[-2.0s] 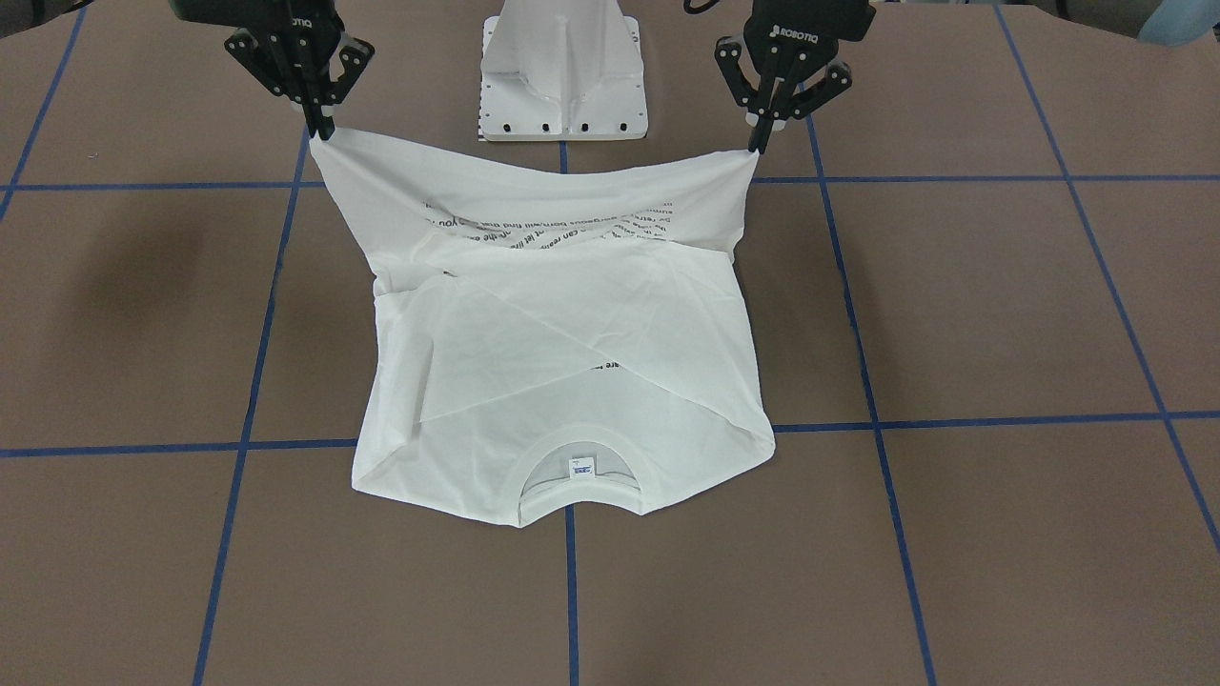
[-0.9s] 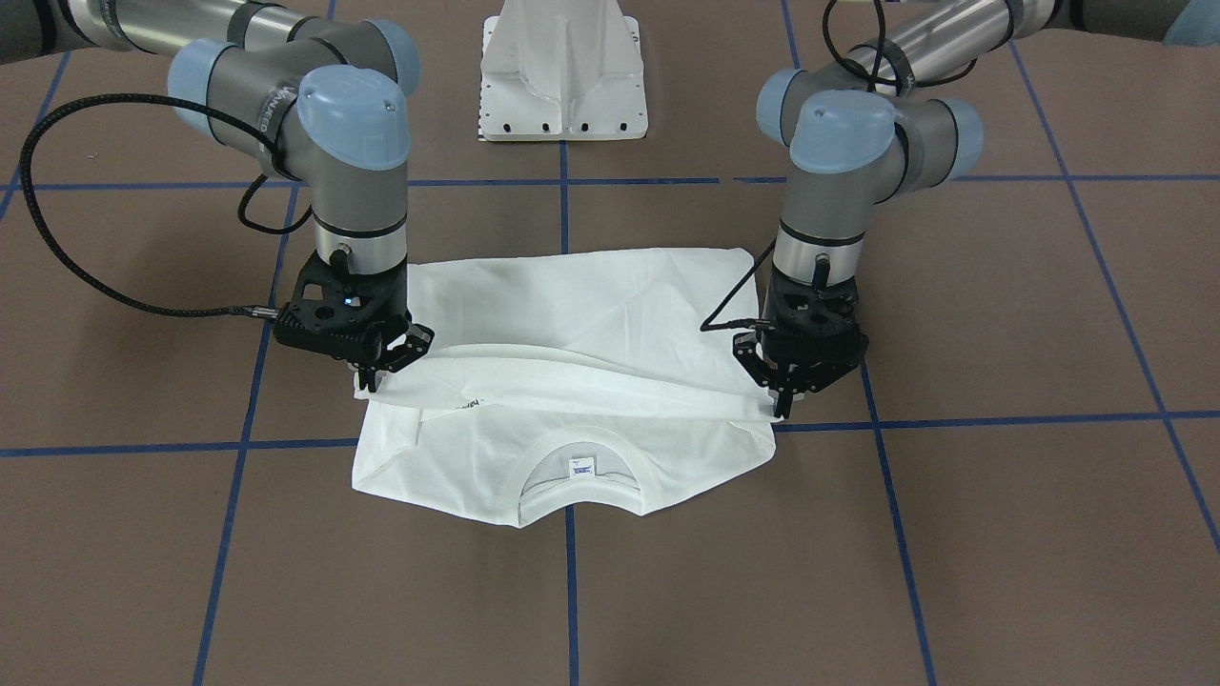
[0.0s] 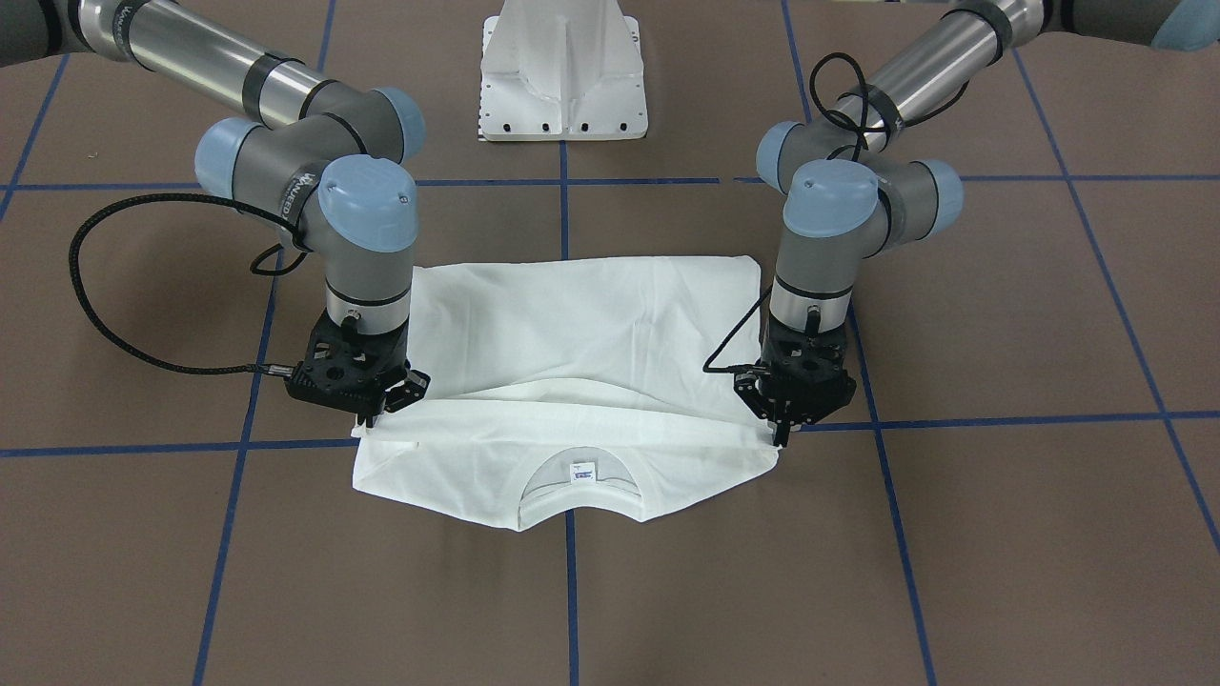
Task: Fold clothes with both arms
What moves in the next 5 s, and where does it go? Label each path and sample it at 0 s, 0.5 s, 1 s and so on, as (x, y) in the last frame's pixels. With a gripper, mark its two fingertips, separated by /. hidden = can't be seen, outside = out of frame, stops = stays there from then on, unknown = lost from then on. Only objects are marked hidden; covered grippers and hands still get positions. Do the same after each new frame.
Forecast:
white T-shirt: (572, 377) (571, 378) (571, 379) (570, 379) (569, 379) (588, 388) (633, 409) (665, 445) (690, 486) (698, 498) (698, 499)
robot's left gripper: (780, 443)/(779, 443) (779, 439)/(777, 439) (793, 382)/(744, 368) (775, 309)/(716, 289) (733, 286)/(709, 278) (722, 281)/(719, 280) (810, 354)/(806, 353) (883, 499)/(879, 498) (886, 593)/(881, 592) (935, 600)/(864, 579) (959, 570)/(874, 543)
robot's right gripper: (370, 421)/(367, 420) (367, 426)/(360, 424) (383, 426)/(335, 418) (391, 413)/(313, 401) (390, 412)/(312, 400) (394, 413)/(316, 401) (401, 410)/(324, 399) (410, 406)/(333, 395) (418, 402)/(342, 392) (467, 386)/(396, 370) (533, 371)/(481, 344)

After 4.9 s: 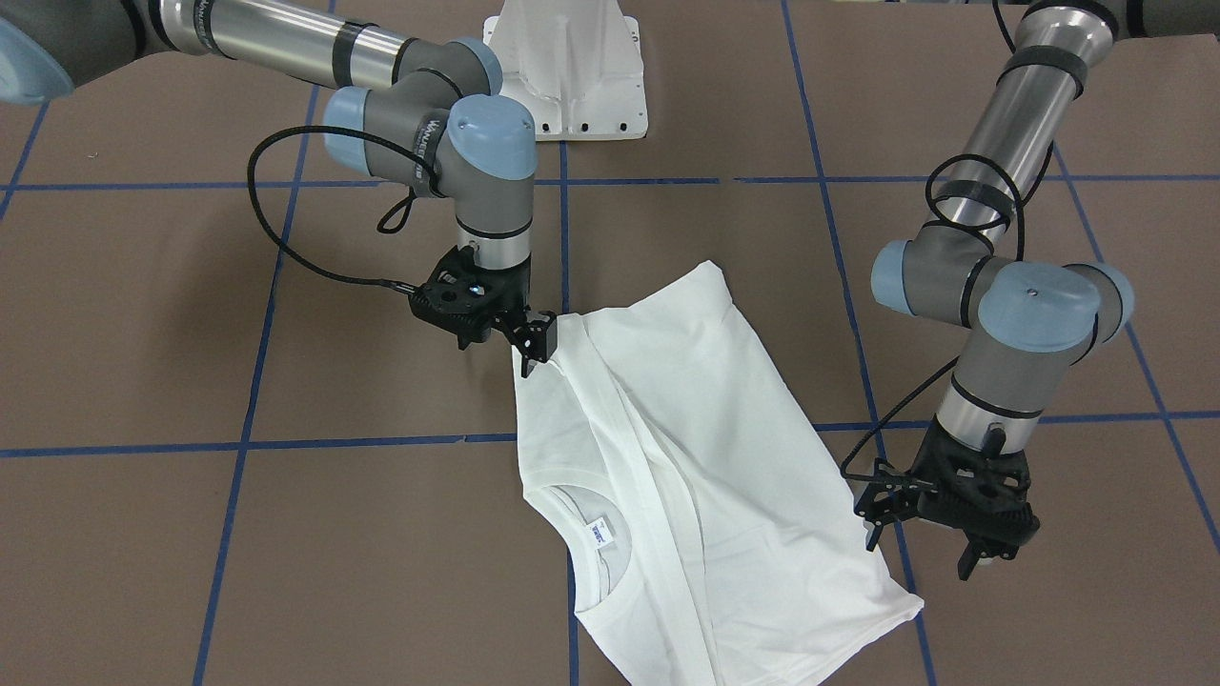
white T-shirt: (698, 499) (698, 499) (698, 499) (693, 494) (658, 458) (623, 422) stops
robot's left gripper: (957, 575)/(872, 548) (954, 564)/(869, 538) (952, 562)/(868, 536) (957, 555)/(874, 529) (951, 552)/(869, 525) (948, 548)/(866, 522) (943, 546)/(862, 519) stops
robot's right gripper: (522, 373)/(464, 348) (541, 362)/(498, 335) (542, 356)/(506, 334) (524, 350)/(523, 349) (493, 307)/(492, 306) (494, 229)/(493, 228) (506, 226)/(480, 216) (511, 259)/(444, 242) (572, 345)/(502, 328) (617, 397)/(554, 382) (606, 397)/(567, 393)

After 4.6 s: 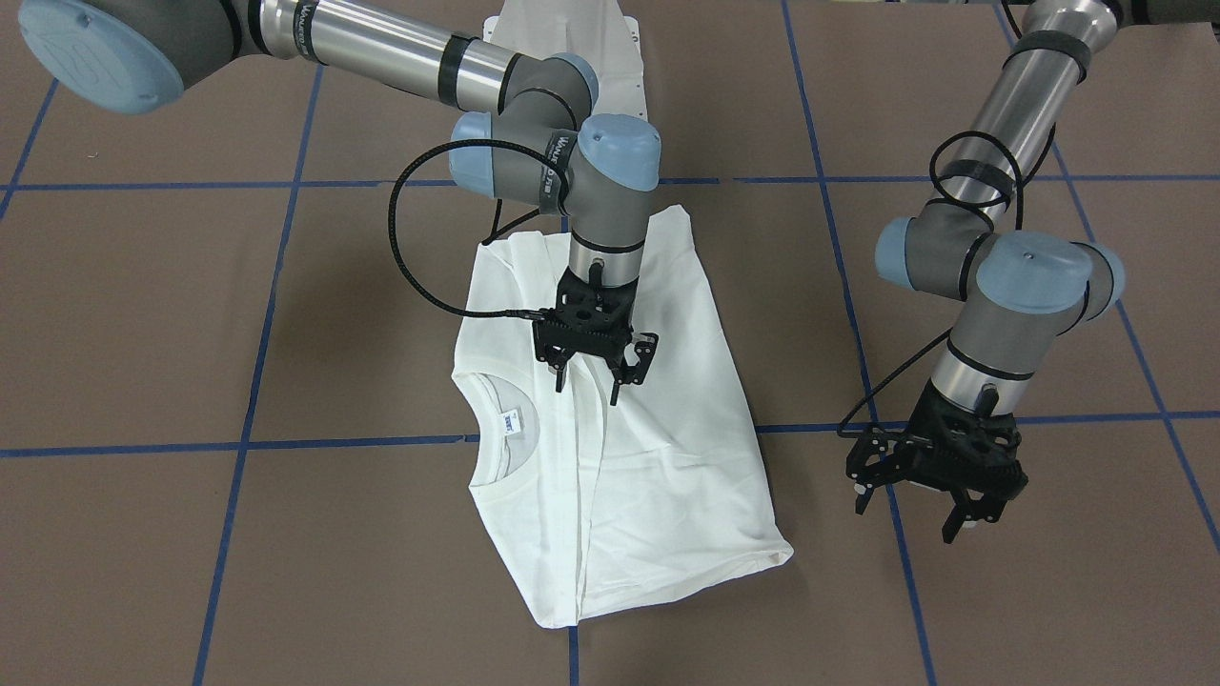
robot's left gripper: (942, 538)/(862, 511) (942, 537)/(862, 510) (947, 534)/(867, 507) (948, 533)/(868, 507) (948, 531)/(868, 505) (950, 526)/(871, 501) (950, 526)/(871, 500) (948, 525)/(870, 499) (900, 472)/(826, 444) (762, 352)/(702, 322) (726, 291)/(667, 271)
robot's right gripper: (616, 400)/(557, 386) (606, 395)/(568, 392) (603, 387)/(571, 387) (587, 385)/(587, 385) (541, 375)/(541, 375) (485, 375)/(484, 375) (522, 375)/(473, 373) (540, 337)/(473, 332) (508, 279)/(442, 277) (489, 265)/(423, 264) (488, 265)/(423, 264)

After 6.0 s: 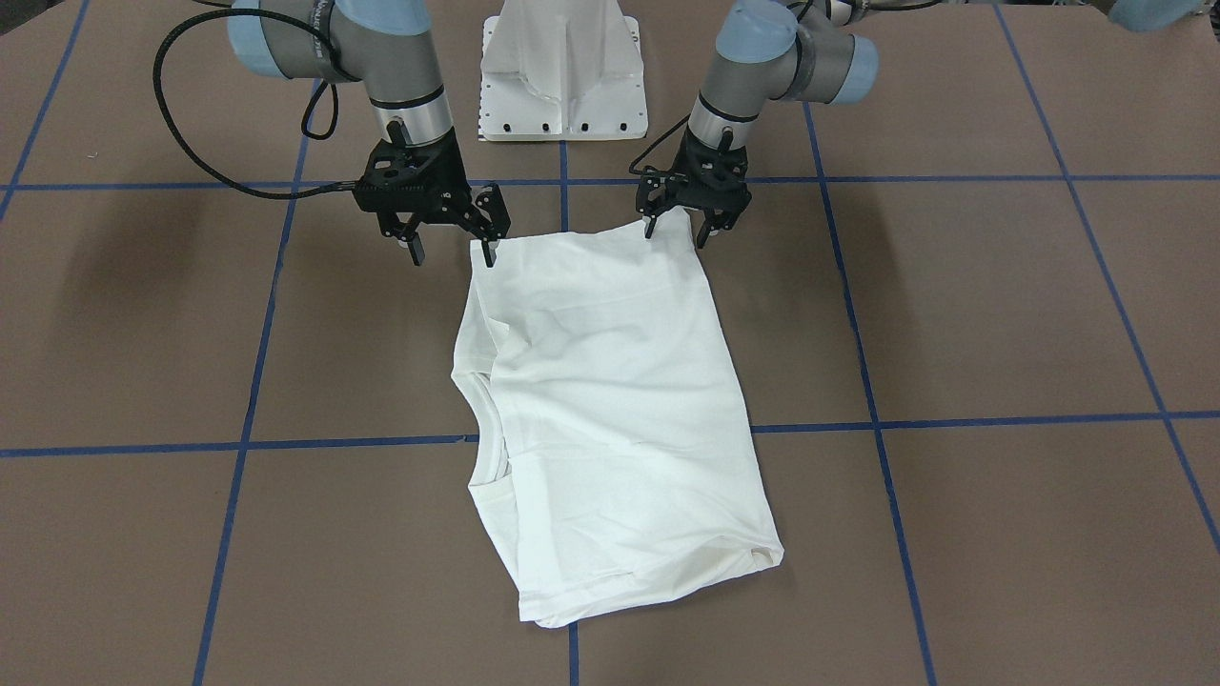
robot's left gripper: (698, 245)/(648, 235) (689, 246)/(654, 239) (668, 241)/(667, 241) stops
robot's right gripper: (489, 265)/(424, 264) (489, 266)/(423, 265) (486, 270)/(423, 265) (483, 274)/(448, 259) (486, 277)/(455, 258) (493, 272)/(461, 251) (507, 263)/(476, 242) (525, 260)/(493, 238) (523, 265)/(492, 243) (526, 269)/(497, 248) (519, 266)/(514, 263)

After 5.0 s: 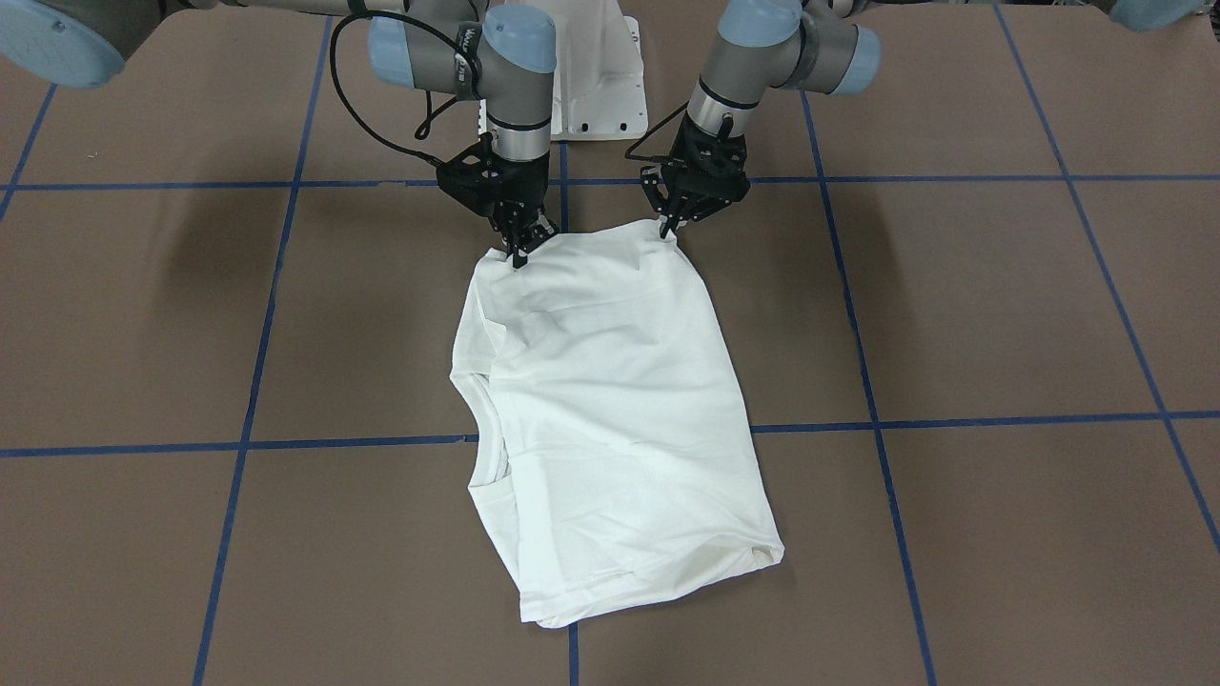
white T-shirt: (616, 421) (602, 367) (587, 313) (587, 278) (594, 287) (602, 323) (609, 350) stops
robot's left gripper: (665, 236)/(664, 236) (661, 228)/(660, 228) (658, 158)/(657, 158) (666, 85)/(664, 84) (681, 185)/(680, 184) (707, 301)/(706, 300) (712, 370)/(711, 370) (725, 389)/(703, 384) (764, 358)/(697, 340) (724, 347)/(659, 332) (741, 424)/(672, 418)
robot's right gripper: (519, 266)/(514, 263) (519, 262)/(515, 260) (502, 181)/(498, 179) (495, 124)/(490, 122) (512, 201)/(507, 199) (533, 268)/(528, 266) (546, 332)/(541, 330) (562, 356)/(537, 347) (574, 342)/(508, 322) (543, 318)/(475, 304) (539, 318)/(471, 303)

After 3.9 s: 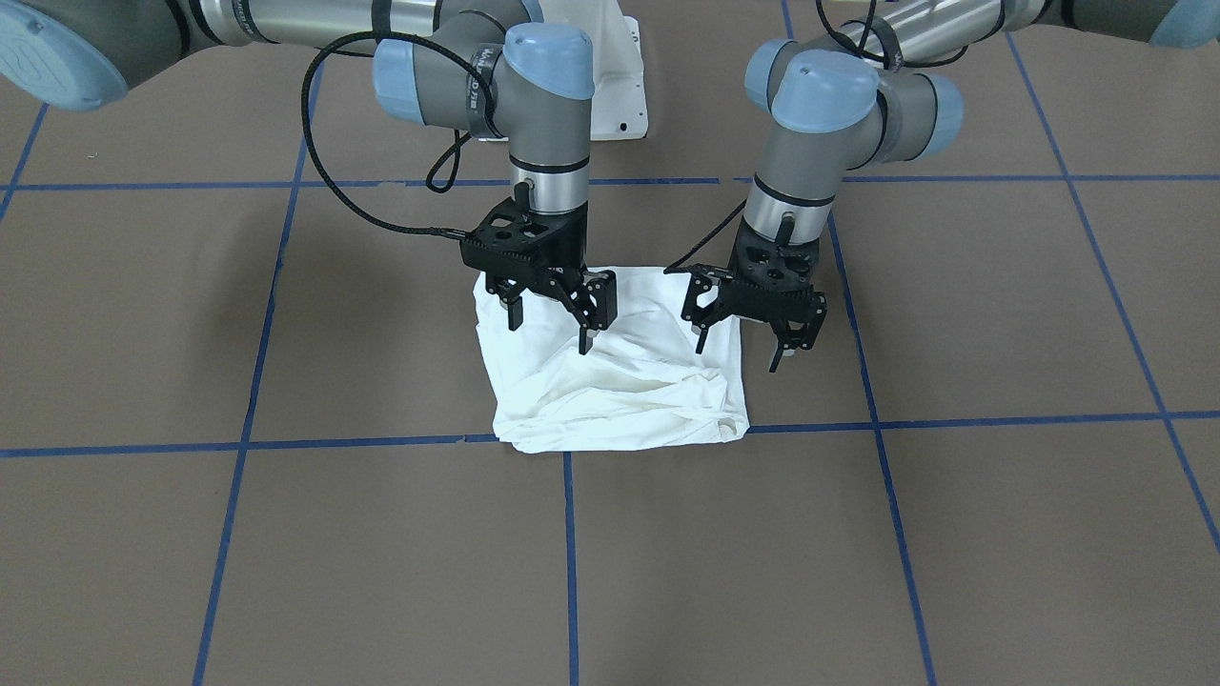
robot's left gripper: (763, 368)/(703, 353) (730, 342)/(665, 326) (731, 392)/(664, 383) (788, 494)/(715, 491) (859, 492)/(778, 469) (883, 471)/(801, 443) (890, 464)/(808, 437) (891, 461)/(810, 434) (891, 461)/(809, 434) (888, 459)/(807, 432) (827, 433)/(751, 411)
robot's right gripper: (580, 351)/(518, 330) (547, 321)/(479, 306) (540, 317)/(472, 303) (538, 319)/(471, 304) (555, 338)/(496, 318) (576, 392)/(529, 367) (559, 404)/(532, 390) (540, 406)/(538, 405) (509, 420)/(508, 420) (497, 431)/(496, 430) (530, 445)/(485, 420)

